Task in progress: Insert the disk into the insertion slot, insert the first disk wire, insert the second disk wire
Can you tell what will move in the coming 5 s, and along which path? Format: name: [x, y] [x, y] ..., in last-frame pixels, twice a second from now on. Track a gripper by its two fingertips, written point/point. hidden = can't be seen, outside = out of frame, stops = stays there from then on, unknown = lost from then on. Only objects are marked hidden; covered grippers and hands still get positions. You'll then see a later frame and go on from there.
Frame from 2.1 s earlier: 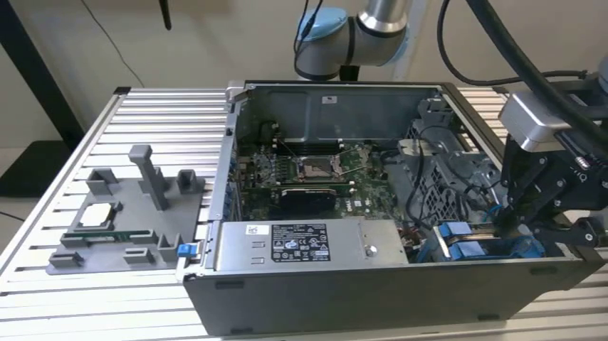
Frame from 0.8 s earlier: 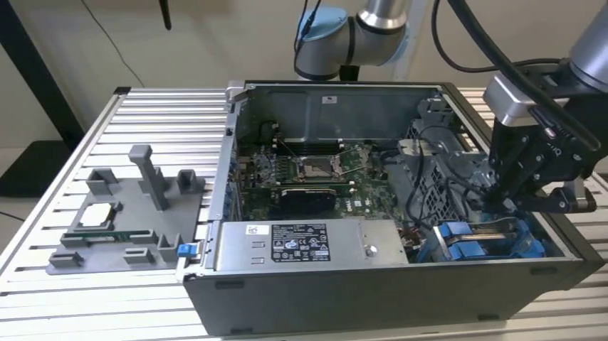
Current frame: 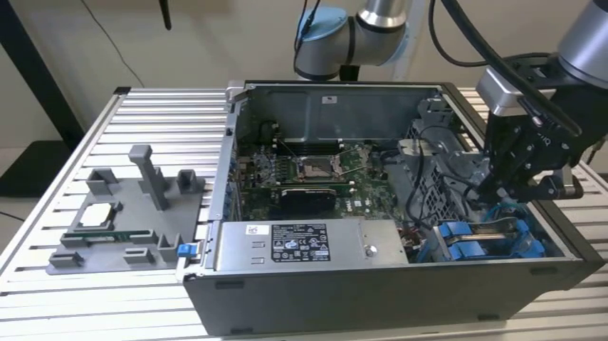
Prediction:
blue disk data cable: [503, 207] [503, 207] [505, 209] [508, 211] [510, 215] stops
gripper: [488, 196]/[488, 196] [488, 195]/[488, 195] [490, 195]/[490, 195] [494, 201]/[494, 201] [500, 210]/[500, 210] [501, 212]/[501, 212] [501, 213]/[501, 213] [504, 215]/[504, 215] stops

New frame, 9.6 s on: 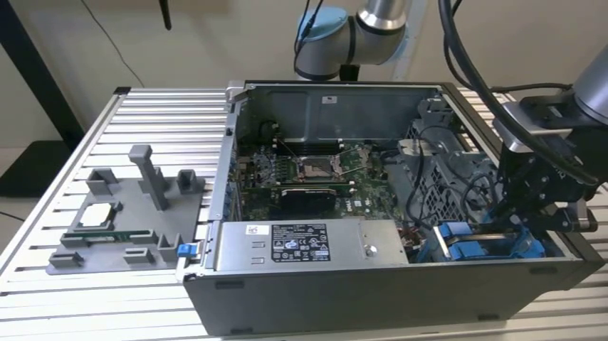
gripper: [501, 221]/[501, 221] [500, 221]/[500, 221] [499, 221]/[499, 221] [497, 225]/[497, 225] [489, 189]/[522, 247] [494, 181]/[529, 241] [498, 176]/[534, 236] [502, 170]/[540, 230] [504, 167]/[542, 227] stops

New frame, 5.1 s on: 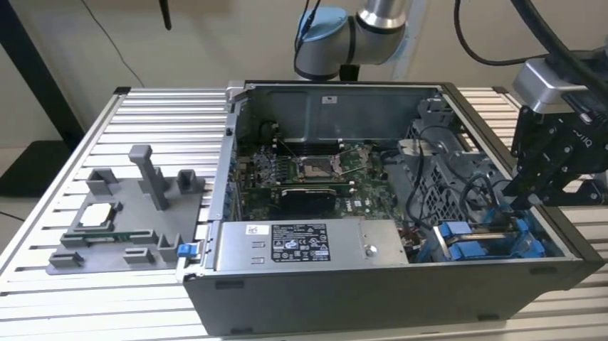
gripper: [505, 166]/[543, 226] [506, 165]/[545, 225] [509, 165]/[547, 225] [511, 164]/[550, 223] [512, 162]/[551, 221] [519, 161]/[559, 220] [528, 162]/[569, 220] [526, 161]/[566, 219] [523, 160]/[561, 219] [521, 162]/[557, 220] [520, 163]/[556, 221]

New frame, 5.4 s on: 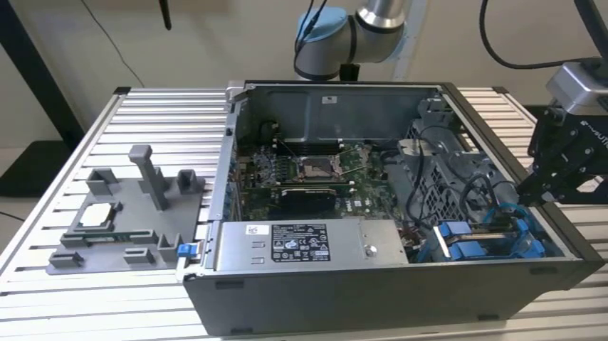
gripper: [519, 164]/[555, 222] [517, 160]/[550, 218] [523, 190]/[523, 190] [521, 188]/[521, 188] [520, 187]/[520, 187] [516, 186]/[516, 186] [511, 181]/[511, 181] [500, 179]/[500, 179] [485, 182]/[485, 182] [474, 187]/[474, 187] [475, 192]/[475, 192]

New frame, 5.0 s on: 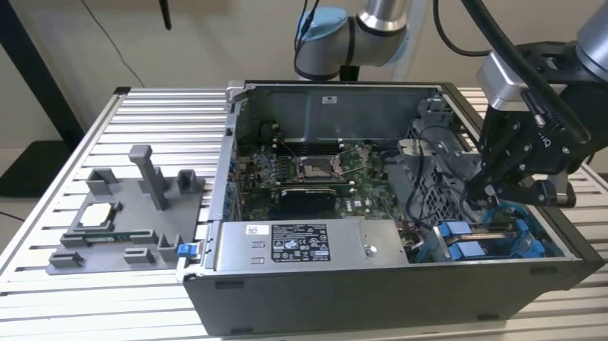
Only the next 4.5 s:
gripper: [475, 192]/[475, 192] [477, 196]/[477, 196] [477, 196]/[477, 196] [477, 197]/[477, 197] [477, 197]/[477, 197] [478, 199]/[478, 199] [478, 200]/[478, 200] [478, 203]/[478, 203] [479, 207]/[479, 207] [480, 209]/[480, 209]

